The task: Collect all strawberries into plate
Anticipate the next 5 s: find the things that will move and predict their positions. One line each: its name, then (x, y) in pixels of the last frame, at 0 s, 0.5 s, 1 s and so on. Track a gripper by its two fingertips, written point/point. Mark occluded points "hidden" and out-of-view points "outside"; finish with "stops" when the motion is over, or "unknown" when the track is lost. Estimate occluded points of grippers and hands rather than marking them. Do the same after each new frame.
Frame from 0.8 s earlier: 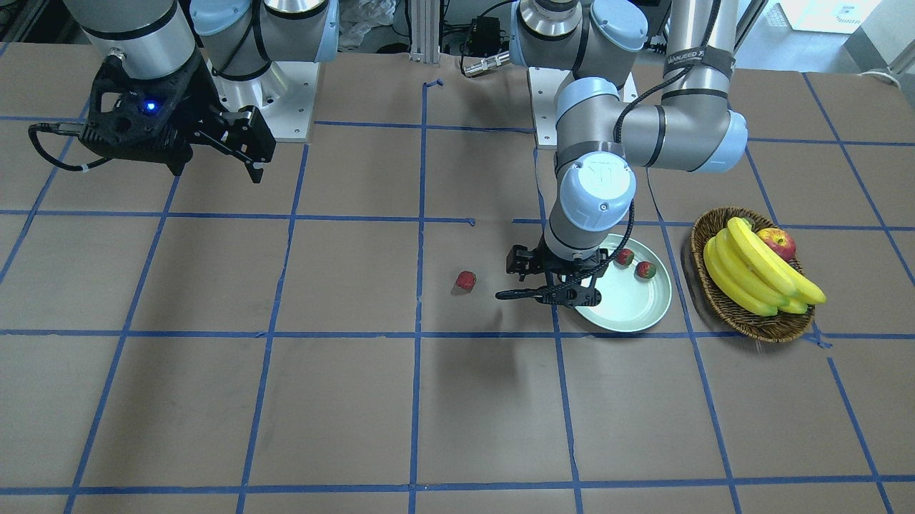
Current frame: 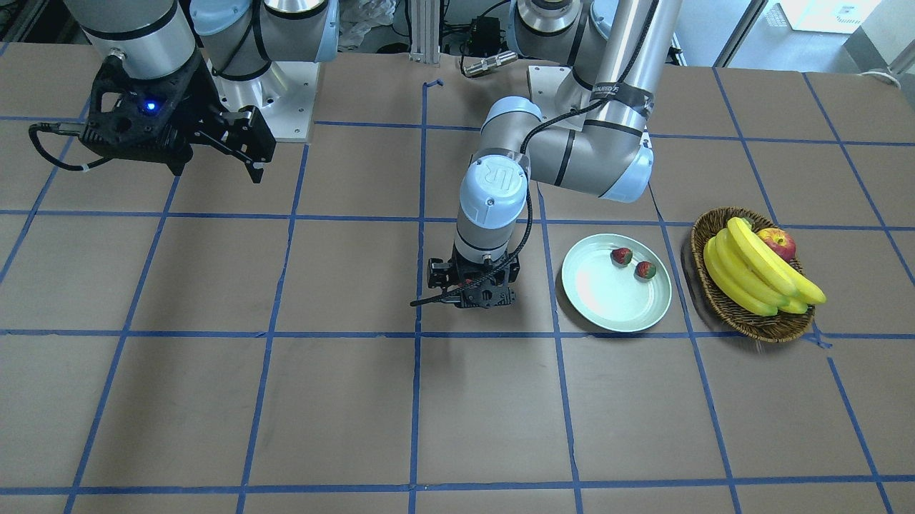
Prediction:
robot's left gripper: (490, 285)/(445, 289) (482, 284)/(447, 288) (475, 284)/(456, 286) (516, 281)/(497, 282) (595, 276)/(575, 277) (617, 270)/(594, 270) (653, 265)/(599, 266) (699, 221)/(633, 221) (695, 197)/(626, 196) (698, 160)/(628, 158) (693, 150)/(624, 146)

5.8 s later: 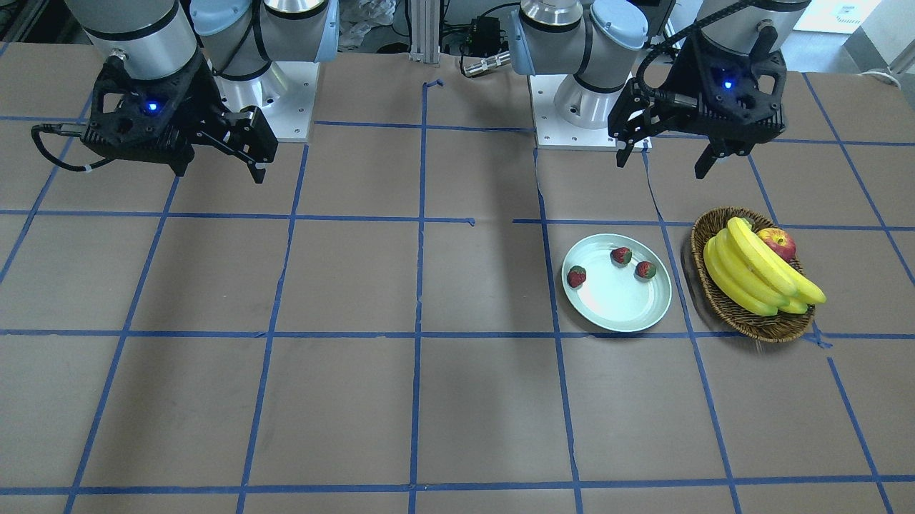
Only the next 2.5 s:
robot's left gripper: (695, 172)/(623, 162) (699, 161)/(627, 150) (704, 153)/(631, 150) (703, 165)/(631, 164) (675, 199)/(603, 196) (660, 204)/(588, 199)

